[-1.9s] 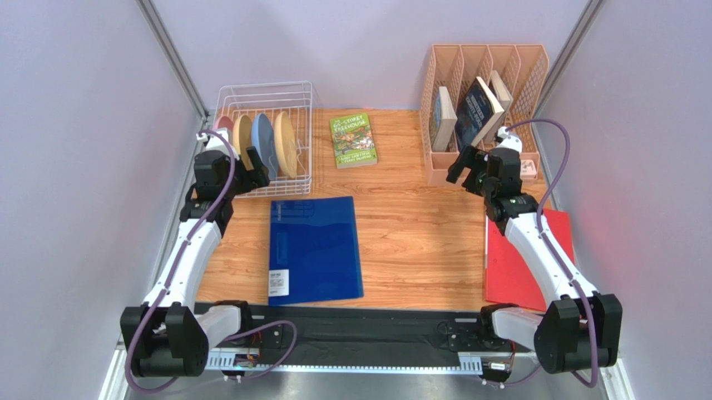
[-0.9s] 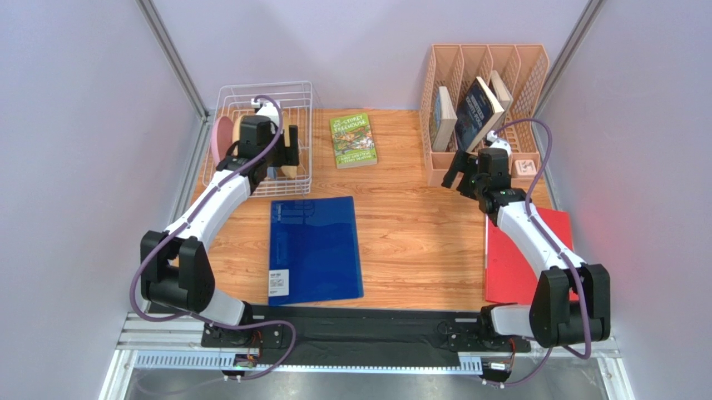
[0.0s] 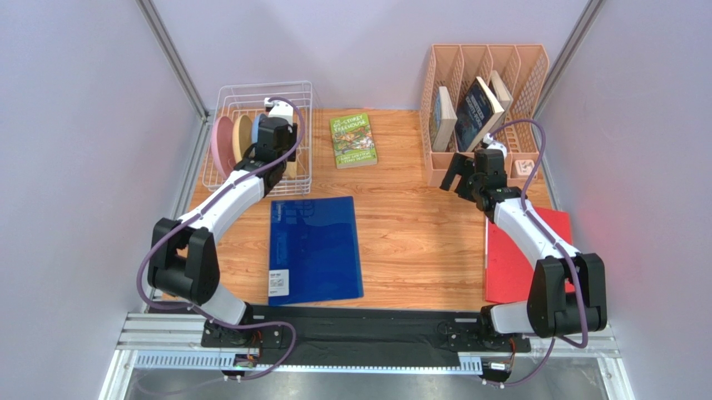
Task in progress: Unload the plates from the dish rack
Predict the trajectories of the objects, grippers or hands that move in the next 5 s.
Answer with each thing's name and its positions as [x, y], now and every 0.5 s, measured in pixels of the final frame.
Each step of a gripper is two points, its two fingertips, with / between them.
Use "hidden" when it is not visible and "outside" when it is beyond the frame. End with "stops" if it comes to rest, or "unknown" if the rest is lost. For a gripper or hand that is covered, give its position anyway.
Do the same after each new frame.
yellow plate: [286, 144] [279, 148] [283, 140] [308, 138] [340, 163] [355, 178] [380, 192] [395, 210] [397, 220] stops
robot's left gripper: [272, 144]/[288, 145] [269, 143]/[269, 143] [269, 139]/[269, 139] [261, 122]/[261, 122] [312, 164]/[312, 164] [325, 171]/[325, 171] [290, 164]/[321, 166] [251, 164]/[284, 162] [241, 166]/[273, 162] [245, 160]/[260, 158] [245, 159]/[245, 159]
robot's right gripper: [445, 181]/[474, 192] [445, 182]/[475, 193] [445, 183]/[475, 194] [441, 180]/[469, 190] [399, 175]/[421, 179] [387, 181]/[390, 182] [414, 192]/[415, 192] [427, 216]/[428, 216] [423, 220]/[434, 222] [431, 206]/[444, 209] [431, 206]/[444, 210]

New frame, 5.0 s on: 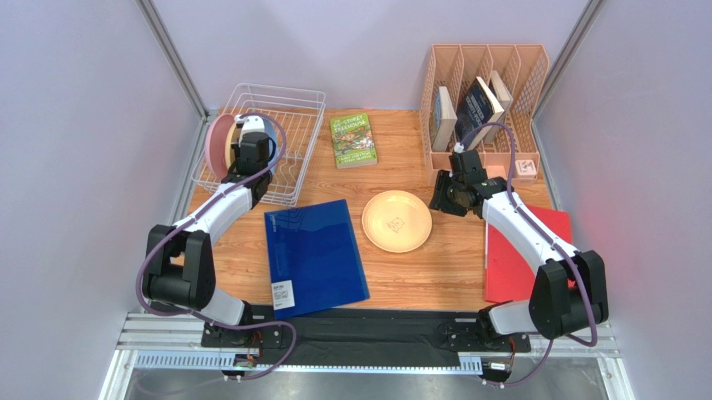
blue plate: [260, 148] [256, 147] [267, 124] [324, 161] [351, 175] [388, 186] [399, 214] [397, 220] stops
robot's left gripper: [245, 159]/[245, 159] [243, 152]/[243, 152] [232, 136]/[232, 136] [293, 168]/[293, 168] [321, 180]/[321, 180] [292, 177]/[319, 177] [259, 189]/[290, 187] [252, 189]/[282, 187] [220, 162]/[251, 156] [215, 158]/[236, 153] [231, 157]/[231, 157]
robot's right gripper: [431, 207]/[444, 210] [429, 208]/[443, 211] [423, 205]/[438, 209] [394, 180]/[409, 183] [385, 181]/[386, 181] [420, 193]/[421, 193] [430, 223]/[432, 224] [423, 220]/[439, 225] [423, 215]/[440, 220] [419, 216]/[436, 220] [418, 216]/[434, 220]

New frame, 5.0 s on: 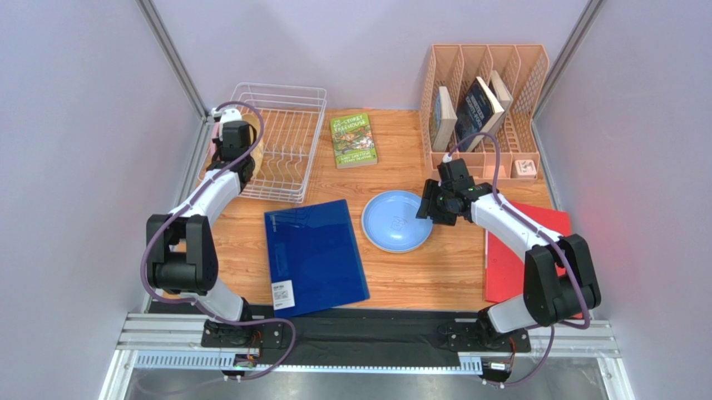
yellow plate: [246, 147] [247, 147] [244, 148] [238, 149] [238, 137] [288, 130] [352, 171] [361, 173] [388, 177] [394, 201] [394, 212]
robot's left gripper: [231, 157]/[231, 157] [229, 158]/[229, 158] [230, 160]/[230, 160] [228, 159]/[228, 159] [215, 144]/[215, 144] [263, 142]/[263, 142] [324, 179]/[324, 179] [333, 181]/[333, 181] [290, 171]/[322, 172] [239, 160]/[274, 157] [224, 163]/[258, 157]
robot's right gripper: [418, 216]/[434, 220] [417, 216]/[433, 220] [417, 218]/[432, 222] [416, 218]/[432, 222] [417, 218]/[432, 222] [409, 191]/[426, 194] [389, 189]/[405, 191] [389, 187]/[392, 187] [417, 193]/[417, 193] [426, 219]/[427, 219] [420, 225]/[423, 226]

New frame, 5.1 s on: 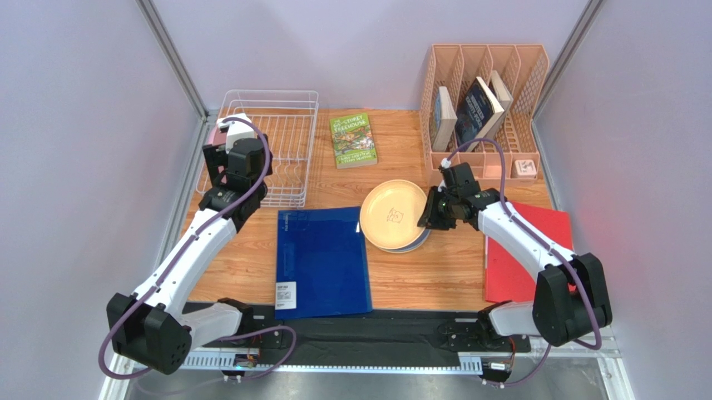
pink plate: [225, 154] [225, 154] hidden hidden hidden hidden [223, 146] [226, 134] [299, 145] [344, 176] [365, 187]
robot's left gripper: [218, 164]/[252, 157] [205, 166]/[239, 157] [199, 162]/[230, 152] [201, 165]/[217, 159] [208, 161]/[208, 161] [214, 160]/[214, 160] [212, 155]/[212, 155] [206, 142]/[206, 142] [277, 160]/[277, 160] [324, 185]/[324, 185] [338, 192]/[338, 192]
robot's right gripper: [419, 224]/[424, 226] [423, 224]/[439, 228] [431, 213]/[448, 218] [425, 215]/[442, 219] [423, 216]/[439, 220] [422, 216]/[438, 220] [421, 215]/[438, 219] [422, 211]/[439, 215] [406, 192]/[422, 196] [393, 189]/[408, 193] [394, 195]/[395, 196]

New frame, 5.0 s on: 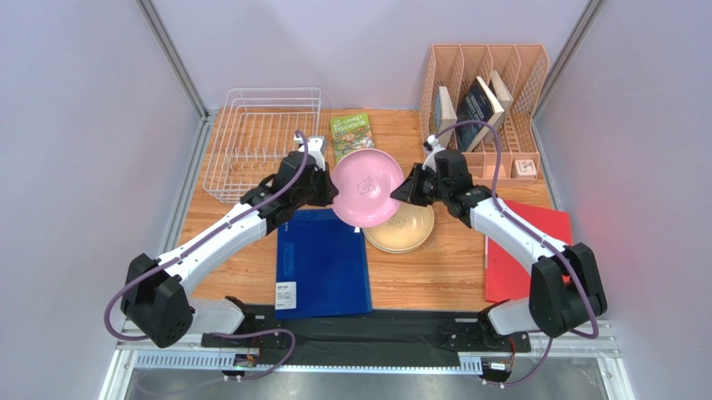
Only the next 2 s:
pink plate: [367, 188] [395, 191] [399, 211] [397, 218] [397, 218]
robot's left gripper: [338, 192]/[338, 192] [303, 180]/[334, 183] [279, 179]/[313, 180] [279, 179]/[312, 180] [272, 173]/[306, 175]
robot's right gripper: [394, 195]/[395, 195] [423, 205]/[424, 206] [426, 220]/[431, 221] [427, 218]/[442, 222] [459, 193]/[477, 198]

